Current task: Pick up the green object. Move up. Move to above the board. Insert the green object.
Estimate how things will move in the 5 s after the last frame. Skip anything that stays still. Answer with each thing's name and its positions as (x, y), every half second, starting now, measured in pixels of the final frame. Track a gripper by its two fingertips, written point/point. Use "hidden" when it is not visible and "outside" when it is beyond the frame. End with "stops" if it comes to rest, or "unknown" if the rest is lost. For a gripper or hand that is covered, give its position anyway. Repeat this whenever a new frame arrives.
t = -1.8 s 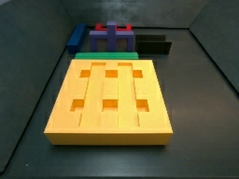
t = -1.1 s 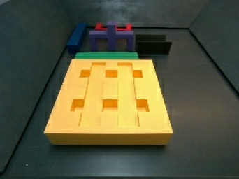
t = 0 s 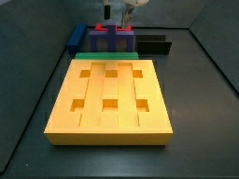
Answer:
green rectangular bar: (107, 58) (107, 58) (107, 58) (107, 58) (107, 58) (107, 58) (107, 58) (107, 56) (107, 55) (108, 54) (108, 52)
robot gripper: (124, 28)/(107, 19) (118, 47)/(111, 34) (107, 57)/(109, 42) (101, 57)/(103, 42) (98, 60)/(100, 46) (94, 63)/(97, 50) (93, 64)/(96, 51) (94, 62)/(96, 54) (95, 61)/(96, 54) (95, 60)/(96, 54) (95, 58)/(96, 51)

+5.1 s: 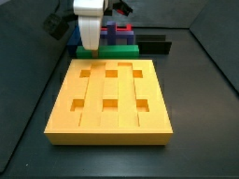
green rectangular bar: (108, 52) (106, 28) hidden hidden hidden hidden hidden hidden hidden (106, 11) (103, 38)
robot gripper: (95, 57)/(96, 51) (92, 34)/(93, 28) outside outside outside outside outside outside outside (120, 19)/(92, 18) (115, 45)/(89, 43)

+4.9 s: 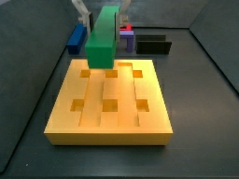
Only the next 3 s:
green rectangular bar: (105, 35) (98, 51) (91, 67) (84, 83) (87, 88) (90, 90) (93, 92)
robot gripper: (117, 41)/(91, 40) (110, 58)/(84, 56) (102, 75)/(78, 73) (95, 91)/(71, 90) (97, 96)/(74, 95) (100, 99)/(79, 98) (103, 100)/(82, 99)

